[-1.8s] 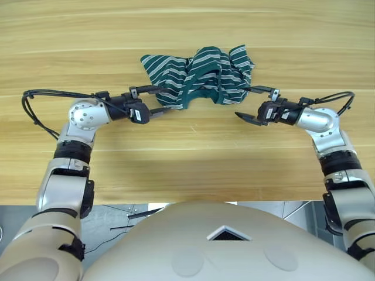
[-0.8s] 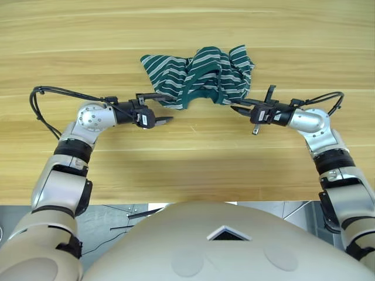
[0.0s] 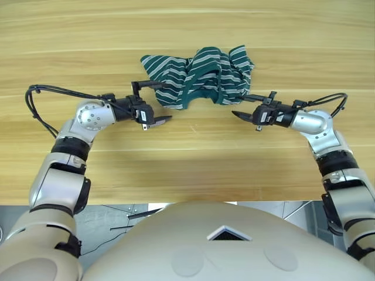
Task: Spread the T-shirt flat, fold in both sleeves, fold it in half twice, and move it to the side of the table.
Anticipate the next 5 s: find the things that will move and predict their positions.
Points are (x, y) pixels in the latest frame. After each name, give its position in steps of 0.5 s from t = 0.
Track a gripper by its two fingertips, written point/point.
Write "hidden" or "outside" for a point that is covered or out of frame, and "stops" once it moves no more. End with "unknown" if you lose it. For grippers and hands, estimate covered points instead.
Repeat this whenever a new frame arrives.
green striped T-shirt: (201, 77) (201, 77) (201, 77) (200, 90) (198, 106) hidden (199, 43) (200, 58) (203, 84) (207, 95) (207, 95)
left gripper: (171, 85)/(172, 116) (168, 94)/(171, 109) (169, 97)/(170, 101) (157, 84)/(157, 87) (142, 68)/(141, 72) outside (141, 78)/(142, 82) (140, 99)/(140, 105) (138, 132)/(138, 143) (144, 111)/(147, 141) (132, 80)/(138, 121)
right gripper: (236, 97)/(231, 111) (234, 90)/(231, 104) (232, 99)/(231, 104) (249, 89)/(249, 92) (270, 75)/(271, 78) outside (261, 86)/(261, 90) (258, 106)/(258, 109) (253, 138)/(253, 142) (251, 152)/(252, 162) (270, 117)/(269, 121)

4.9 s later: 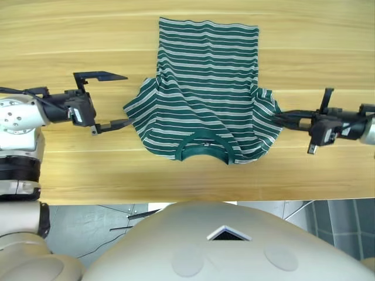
left gripper: (128, 78)/(135, 120) (146, 90)/(148, 124) (145, 89)/(146, 122) (139, 94)/(140, 122) (132, 98)/(134, 122) (127, 95)/(128, 117) (121, 92)/(123, 112) (121, 92)/(122, 107) (123, 94)/(124, 102) (132, 96)/(132, 99) (147, 97)/(147, 100)
right gripper: (272, 115)/(271, 120) (260, 122)/(260, 125) (267, 114)/(267, 117) (267, 117)/(267, 120) (267, 120)/(267, 123) (265, 121)/(265, 123) (263, 121)/(263, 124) (261, 122)/(261, 125) (260, 123)/(260, 125) stops

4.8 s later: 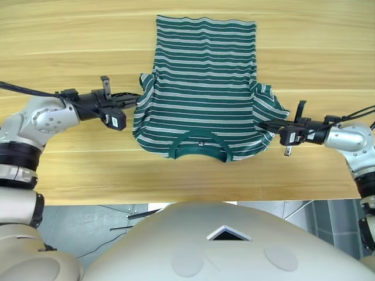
left gripper: (143, 96)/(143, 100) (154, 98)/(154, 102) (161, 101)/(161, 104) (168, 103)/(168, 106) (173, 104)/(173, 109) (175, 85)/(175, 109) (167, 72)/(169, 108) (167, 71)/(170, 107) stops
right gripper: (258, 123)/(258, 126) (257, 123)/(257, 126) (255, 123)/(255, 126) (253, 123)/(253, 126) (251, 124)/(251, 127) (274, 84)/(271, 91) (311, 88)/(304, 100) (296, 98)/(294, 107) (284, 106)/(284, 112) (277, 105)/(278, 109) (266, 105)/(267, 108)

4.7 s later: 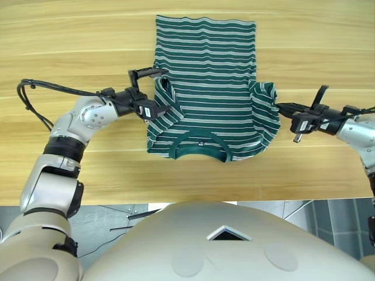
left gripper: (169, 71)/(172, 106) (170, 71)/(172, 106) (170, 70)/(172, 106) (171, 70)/(173, 105) (171, 69)/(174, 105) (171, 68)/(175, 104) (154, 65)/(162, 105) (121, 89)/(131, 127) (139, 113)/(143, 145) (145, 113)/(148, 142) (149, 129)/(149, 144)
right gripper: (275, 105)/(275, 108) (260, 104)/(261, 108) (246, 104)/(246, 108) (231, 104)/(232, 107) (244, 75)/(237, 95) (257, 47)/(242, 83) (290, 39)/(265, 84) (283, 103)/(271, 139) (264, 124)/(259, 153) (250, 131)/(249, 152) (251, 143)/(251, 148)

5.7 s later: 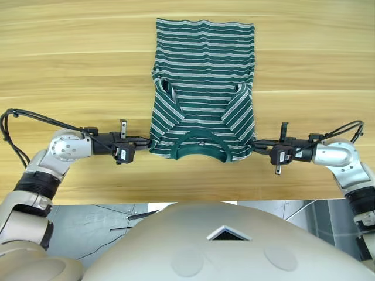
green striped T-shirt: (203, 90) (203, 90) (203, 90) (203, 90) (203, 90) (204, 98) (204, 107) (207, 124) (210, 117) (213, 101) (214, 88)
left gripper: (152, 141)/(152, 144) (144, 128)/(145, 144) (147, 119)/(146, 146) (156, 123)/(153, 149) (159, 137)/(155, 148) (156, 144)/(153, 150) (152, 148)/(151, 153) (149, 161)/(148, 164) (149, 132)/(149, 136) (160, 84)/(160, 88) (165, 42)/(167, 46)
right gripper: (249, 143)/(249, 148) (248, 143)/(248, 147) (248, 142)/(248, 147) (247, 142)/(247, 147) (247, 142)/(247, 147) (250, 149)/(250, 153) (255, 157)/(255, 161) (264, 163)/(264, 167) (272, 143)/(272, 147) (281, 99)/(280, 103) (282, 68)/(280, 72)

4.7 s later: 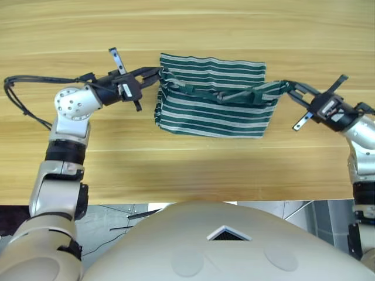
green striped T-shirt: (214, 97) (214, 84) (211, 81) (211, 81) (216, 79) (217, 79) (217, 82) (218, 89) (219, 96) stops
left gripper: (164, 69)/(165, 73) (165, 29)/(168, 33) (161, 36)/(163, 40) (165, 52)/(167, 55) (164, 50)/(169, 57) (139, 23)/(160, 21) (136, 0)/(165, 2) (135, 0)/(162, 5) (135, 0)/(159, 9) stops
right gripper: (285, 82)/(284, 86) (281, 60)/(279, 64) (268, 53)/(267, 57) (258, 67)/(256, 71) (267, 60)/(262, 64) (300, 33)/(273, 37) (315, 7)/(280, 18) (290, 5)/(260, 33) (266, 2)/(240, 48) (246, 77)/(237, 117) (267, 52)/(251, 92)

